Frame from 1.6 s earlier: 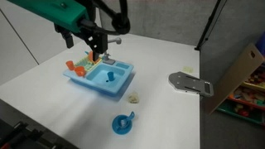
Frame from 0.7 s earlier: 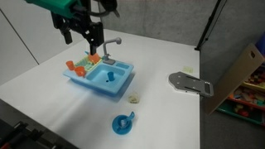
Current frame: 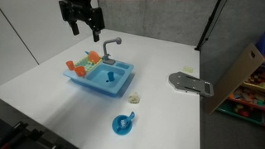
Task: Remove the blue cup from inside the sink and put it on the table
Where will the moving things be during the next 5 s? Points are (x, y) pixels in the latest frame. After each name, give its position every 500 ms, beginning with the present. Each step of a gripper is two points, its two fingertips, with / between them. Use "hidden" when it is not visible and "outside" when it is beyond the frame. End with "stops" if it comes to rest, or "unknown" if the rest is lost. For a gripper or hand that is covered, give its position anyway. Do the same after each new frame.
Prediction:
gripper: (96, 42)/(77, 36) (102, 44)/(86, 39) (108, 50)/(94, 46) (110, 61)/(97, 57) (111, 67)/(99, 64) (111, 66)/(99, 64) (112, 64)/(100, 62) (114, 68)/(102, 65) (116, 70)/(105, 67) (117, 72)/(106, 69) (117, 73)/(106, 71)

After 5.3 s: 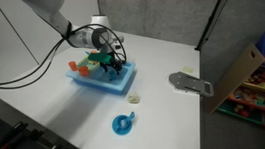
small blue cup: (113, 75) (113, 75) (112, 73) (111, 70) (111, 75) (112, 85) (110, 91) (110, 91) (109, 96) (108, 101) (108, 102)
gripper: (118, 75)/(107, 72) (118, 78)/(109, 76) (115, 77)/(110, 76) (113, 73)/(108, 72) (115, 78)/(110, 77) (116, 90)/(110, 88) (113, 95)/(107, 94) (113, 96)/(107, 94) (111, 101)/(105, 100) (111, 105)/(105, 104) (111, 107)/(105, 106)

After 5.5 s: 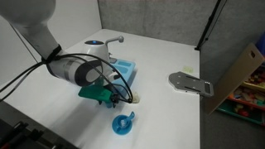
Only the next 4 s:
gripper: (114, 107)/(102, 104) (113, 105)/(98, 101) (110, 95)/(95, 90) (101, 80)/(87, 75) (89, 63)/(74, 58) (74, 44)/(59, 39) (39, 20)/(22, 16) outside unknown

